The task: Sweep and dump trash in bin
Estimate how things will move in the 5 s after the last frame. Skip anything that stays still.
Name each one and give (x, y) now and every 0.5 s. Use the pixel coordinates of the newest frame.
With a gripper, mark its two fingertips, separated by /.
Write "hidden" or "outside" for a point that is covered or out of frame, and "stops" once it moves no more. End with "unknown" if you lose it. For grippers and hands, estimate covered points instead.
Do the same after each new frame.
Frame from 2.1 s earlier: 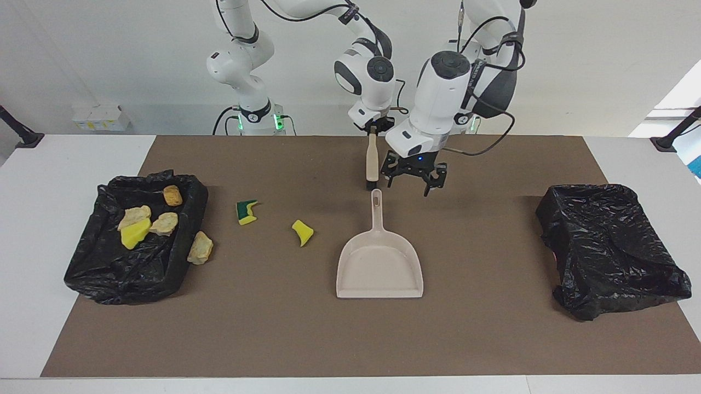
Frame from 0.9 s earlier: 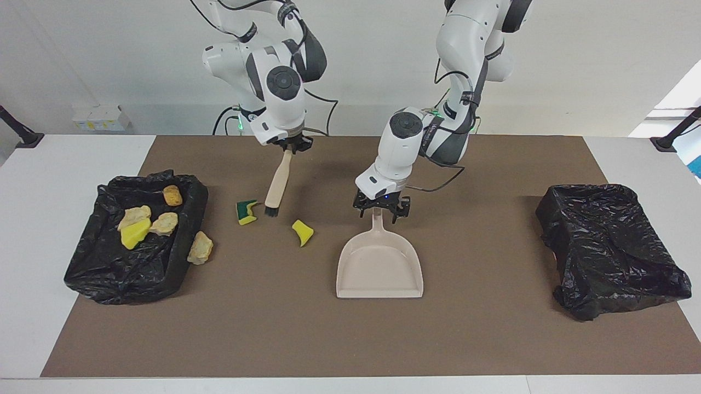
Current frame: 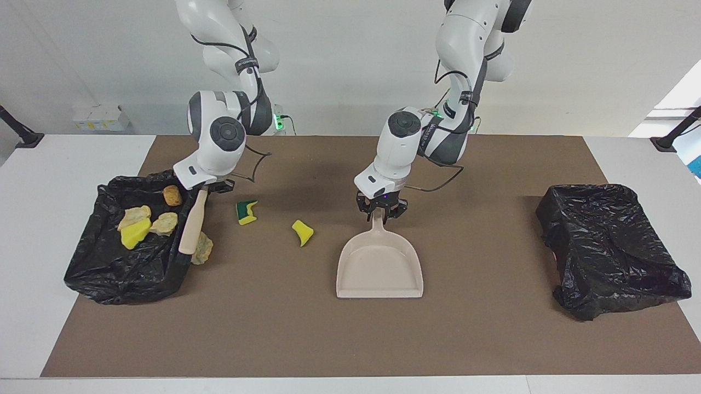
beige hand brush: (195, 221) (201, 225) (256, 222) (254, 218) (242, 218) (237, 223) (275, 218) (296, 210) (266, 203) (248, 189) (241, 178)
beige dustpan: (379, 259) (377, 263) (382, 247) (383, 239) (383, 234) (381, 230) (382, 227) stops
yellow sponge piece: (302, 232) (302, 232) (302, 232) (302, 232) (302, 232) (302, 232) (302, 232) (319, 233) stops
bread piece: (202, 248) (204, 248) (232, 244) (234, 244) (236, 244) (239, 244) (283, 238) (306, 236) stops
robot's left gripper: (368, 220)/(383, 223) (386, 223)/(397, 226) (409, 213)/(417, 220) (419, 215)/(423, 224) (415, 214)/(419, 222) (416, 211)/(420, 219) (418, 209)/(421, 217) stops
robot's right gripper: (200, 189)/(209, 191) (202, 194)/(211, 196) (252, 190)/(260, 190) (256, 181)/(265, 181) (215, 185)/(224, 185) (227, 193)/(236, 192) (269, 189)/(277, 187) (292, 180)/(300, 178) (262, 174)/(271, 174) (254, 156)/(261, 157) (252, 146)/(259, 148)

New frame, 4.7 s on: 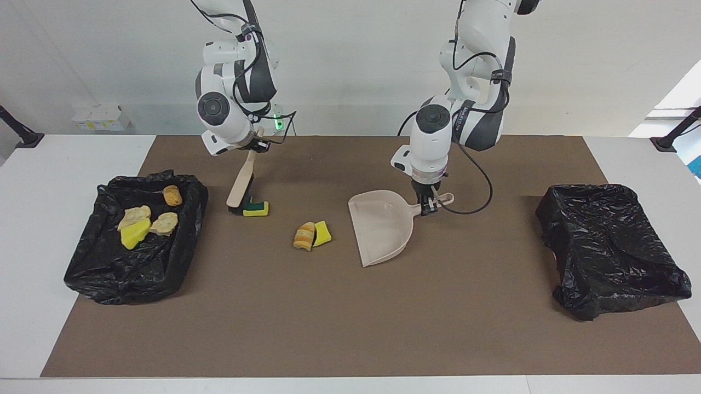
beige hand brush: (242, 180) (249, 181) (278, 197) (310, 205) (338, 198) (337, 187) (322, 203) (318, 241) (329, 256) (357, 234) (365, 217)
beige dustpan: (386, 224) (386, 224) (387, 224) (388, 224) (391, 226) (395, 229) stops
green and yellow sponge: (255, 208) (260, 208) (292, 223) (325, 230) (354, 223) (364, 219) (363, 225) (364, 227) (364, 228) (390, 226) (403, 228)
yellow sponge piece: (321, 233) (323, 235) (329, 243) (337, 256) (343, 266) (342, 267) (342, 267) (342, 267) (350, 265) (375, 244) (383, 229)
bread piece: (305, 235) (306, 236) (311, 241) (327, 246) (343, 249) (345, 248) (345, 248) (345, 248) (347, 248) (370, 229) (385, 216)
robot's right gripper: (252, 149)/(259, 151) (254, 152)/(261, 154) (278, 168)/(286, 169) (306, 180)/(314, 179) (338, 172)/(346, 171) (330, 156)/(338, 155) (307, 172)/(315, 170) (294, 210)/(302, 207) (307, 230)/(315, 227) (340, 205)/(348, 203) (352, 185)/(360, 183)

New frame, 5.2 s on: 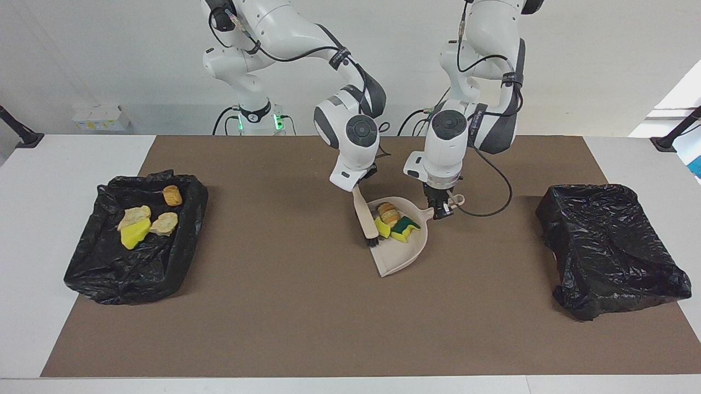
beige hand brush: (365, 213) (347, 218) (351, 199) (363, 174) (367, 164) stops
beige dustpan: (401, 231) (413, 229) (469, 227) (542, 224) (606, 224) (641, 224) (663, 224) (678, 219) (681, 218) (678, 218) (640, 223)
green and yellow sponge: (404, 229) (418, 228) (475, 226) (549, 222) (614, 221) (647, 222) (657, 224) (669, 220) (659, 226) (626, 230) hidden
yellow sponge piece: (382, 225) (394, 225) (450, 223) (521, 222) (584, 222) (611, 224) (607, 242) (602, 251) stops
bread piece: (388, 213) (404, 212) (458, 209) (525, 206) (584, 205) (613, 207) (605, 221) (594, 228) stops
robot's left gripper: (432, 210)/(437, 218) (447, 214)/(450, 222) (504, 209)/(508, 218) (576, 201)/(584, 210) (649, 196)/(660, 205) (698, 193)/outside outside outside outside outside (685, 173)/(696, 183)
robot's right gripper: (348, 184)/(356, 182) (335, 189)/(343, 188) (339, 173)/(347, 172) (358, 146)/(365, 146) (360, 139)/(370, 139) (342, 143)/(370, 144) (309, 153)/(341, 151) (240, 162)/(276, 155) (185, 161)/(224, 159) (166, 149)/(206, 149) (166, 148)/(205, 149)

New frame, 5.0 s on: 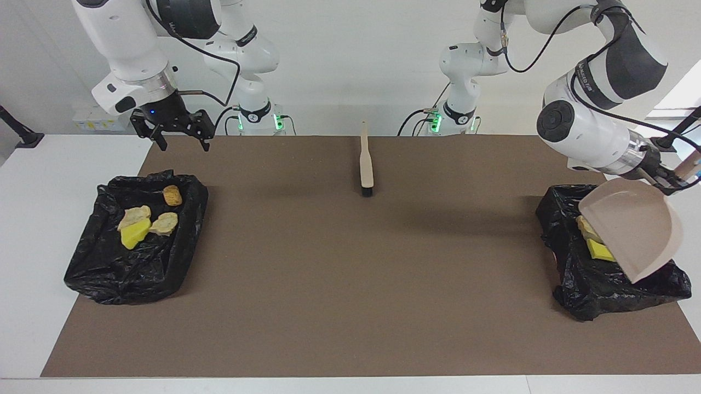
beige dustpan: (636, 223) (526, 233) (454, 251) (405, 262) (385, 262) (371, 262) stops
robot's left gripper: (677, 175)/(688, 184) (564, 196)/(573, 205) (471, 209)/(481, 215) (408, 217)/(419, 219) (378, 219)/(389, 219) (361, 223)/(371, 223) (359, 227)/(382, 226) (395, 220)/(429, 222) (450, 183)/(486, 187) (487, 144)/(527, 148) (506, 133)/(546, 138)

